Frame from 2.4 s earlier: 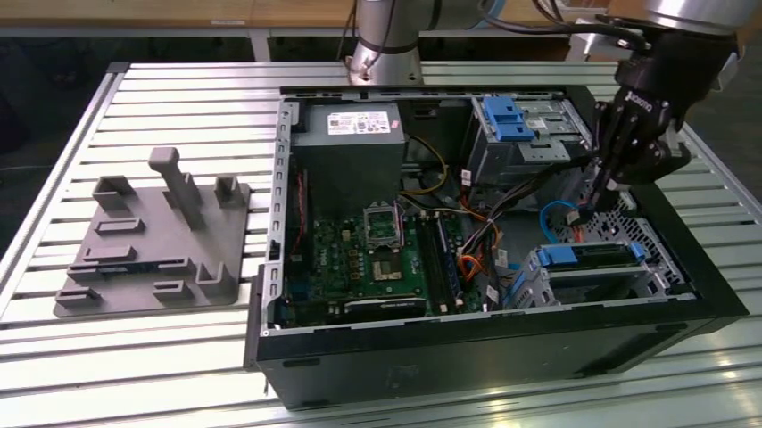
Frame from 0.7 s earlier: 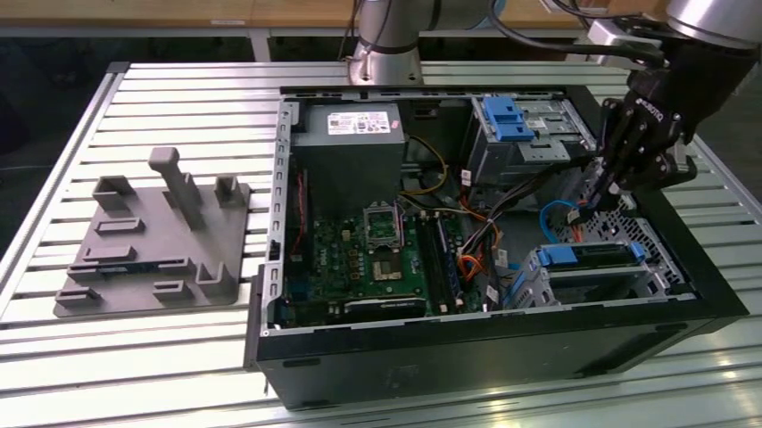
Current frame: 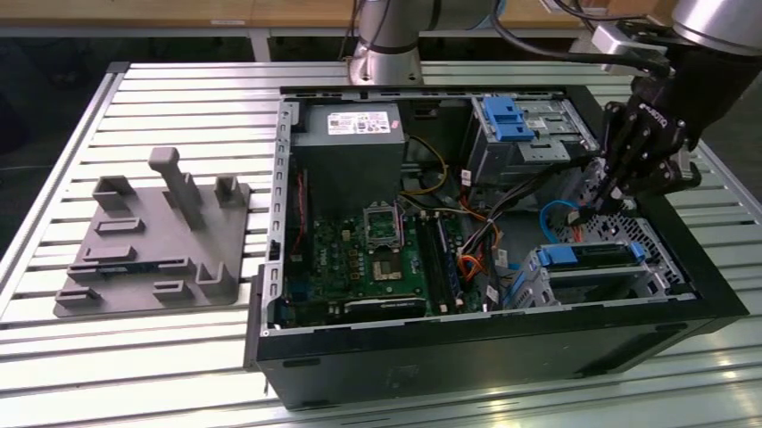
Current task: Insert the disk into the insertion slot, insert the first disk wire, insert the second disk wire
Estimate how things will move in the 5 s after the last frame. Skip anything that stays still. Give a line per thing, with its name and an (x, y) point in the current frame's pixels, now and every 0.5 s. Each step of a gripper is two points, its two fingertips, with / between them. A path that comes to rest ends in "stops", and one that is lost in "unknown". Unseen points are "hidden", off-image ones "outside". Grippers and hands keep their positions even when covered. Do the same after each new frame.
gripper: (600, 209)/(602, 213) (605, 219)/(608, 224) (607, 220)/(609, 225) (607, 220)/(610, 225) (607, 221)/(610, 225) (607, 221)/(610, 226) (608, 221)/(611, 225) (609, 221)/(612, 225) (611, 223)/(614, 228) (611, 226)/(615, 231) (614, 233)/(618, 238)

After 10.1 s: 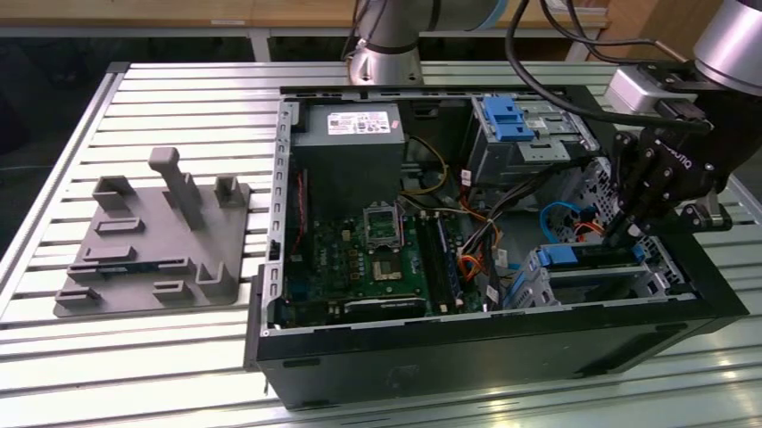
gripper: (615, 243)/(618, 248) (613, 245)/(616, 250) (613, 245)/(616, 250) (612, 246)/(616, 251) (612, 246)/(615, 251) (612, 248)/(615, 253) (611, 250)/(615, 256) (609, 246)/(618, 261) (608, 238)/(625, 263) (611, 232)/(628, 257) (611, 232)/(628, 257)

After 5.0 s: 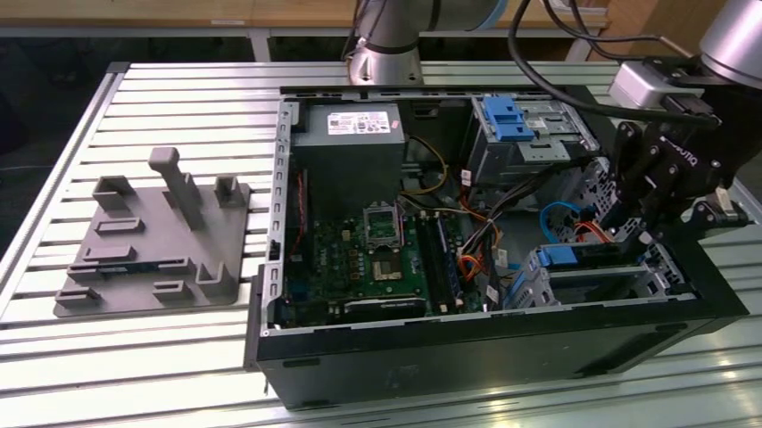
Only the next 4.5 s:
gripper: (611, 232)/(628, 257) (612, 232)/(629, 256) (612, 231)/(629, 256) (610, 229)/(627, 253) (606, 213)/(623, 236) (612, 198)/(630, 221) (604, 193)/(622, 217) (600, 196)/(619, 219) (595, 199)/(615, 223) (591, 201)/(610, 224)

